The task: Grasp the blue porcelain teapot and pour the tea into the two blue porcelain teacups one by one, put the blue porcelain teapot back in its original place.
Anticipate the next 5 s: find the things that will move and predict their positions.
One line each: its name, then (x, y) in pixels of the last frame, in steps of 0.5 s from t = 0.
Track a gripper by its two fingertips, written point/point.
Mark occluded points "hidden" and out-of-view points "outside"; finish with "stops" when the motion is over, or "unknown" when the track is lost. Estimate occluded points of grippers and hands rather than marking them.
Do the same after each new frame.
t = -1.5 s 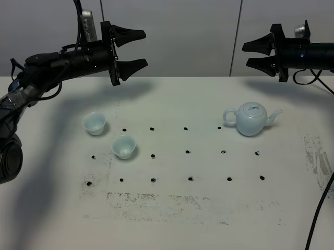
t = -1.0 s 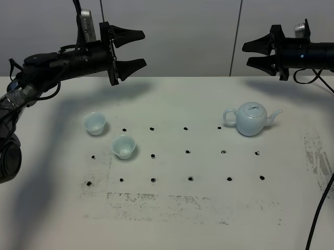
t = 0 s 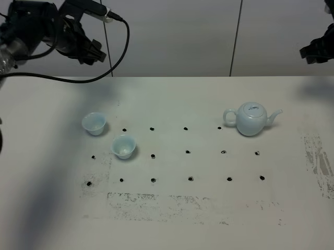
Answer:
right gripper: (308, 52)/(303, 55) outside outside (319, 46)/(312, 49) (267, 51)/(260, 55) (252, 61)/(246, 66) (238, 72)/(232, 77) (224, 83)/(218, 88) (224, 83)/(218, 88) (221, 82)/(216, 88) (223, 85)/(218, 90)

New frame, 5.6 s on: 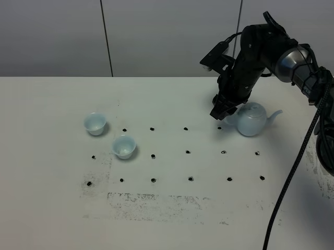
right gripper: (221, 100)/(216, 105) (218, 102)/(213, 108) (214, 94)/(209, 100) (211, 92)/(206, 98) (215, 103)/(209, 109) (219, 112)/(213, 118) (224, 119)/(218, 125) (221, 124)/(215, 130) (224, 133)/(217, 138) (236, 134)/(228, 138) (247, 133)/(238, 138)

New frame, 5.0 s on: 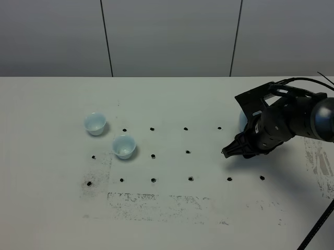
pale blue porcelain teapot: (254, 121) (255, 121) (255, 121) (255, 121) (255, 120) (254, 119) (256, 115) (254, 114) (255, 110) (256, 105) (209, 91)
right gripper: (247, 133)/(239, 137) (243, 126)/(234, 131) (262, 121)/(252, 126) (270, 126)/(260, 131) (271, 130)/(260, 135) (267, 132)/(263, 134) (267, 127)/(264, 129) (265, 126)/(262, 128) (266, 121)/(263, 123) (268, 116)/(265, 117) (223, 98)/(221, 100)

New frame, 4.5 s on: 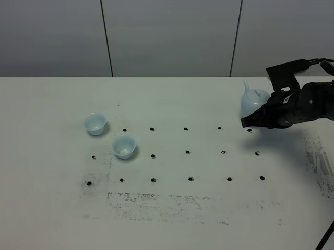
pale blue porcelain teapot: (256, 105) (207, 90) (159, 75) (126, 81) (121, 94) (119, 101) (122, 101) (124, 101) (125, 101) (126, 100) (127, 99)
right gripper: (268, 116)/(265, 117) (221, 97)/(219, 100) (175, 79)/(173, 82) (143, 83)/(142, 86) (137, 92)/(136, 95) (136, 98)/(136, 101) (138, 96)/(138, 99) (139, 94)/(140, 97) (140, 93)/(141, 97) (141, 93)/(143, 96) (142, 91)/(143, 94)

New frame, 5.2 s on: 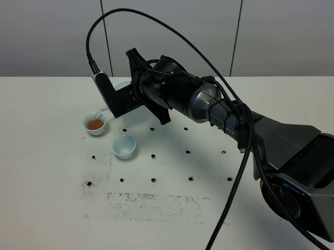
pale blue porcelain teapot: (126, 98) (125, 100) (123, 101) (117, 99) (117, 92) (120, 87) (123, 91) (125, 98) (125, 92) (137, 87) (152, 103)
right gripper: (141, 91)/(143, 94) (141, 93)/(142, 96) (139, 95)/(139, 98) (134, 96)/(134, 99) (134, 92)/(133, 95) (137, 91)/(135, 94) (138, 96)/(137, 99) (139, 105)/(137, 108) (141, 98)/(138, 101) (155, 89)/(153, 93) (171, 101)/(170, 105)

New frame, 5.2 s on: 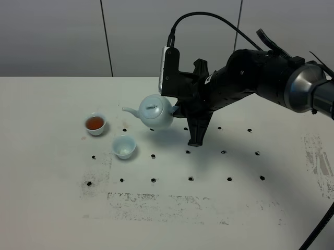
pale blue porcelain teapot: (155, 112) (149, 125) (152, 128) (152, 129) (153, 124) (154, 124) (154, 121) (154, 120) (154, 119) (154, 120) (147, 120)
right gripper: (175, 110)/(174, 114) (167, 122)/(167, 126) (169, 123)/(169, 127) (169, 121)/(170, 124) (168, 115)/(170, 118) (169, 115)/(171, 118) (167, 111)/(169, 113) (167, 109)/(169, 111) (167, 108)/(170, 111) (167, 108)/(169, 111) (163, 113)/(164, 116)

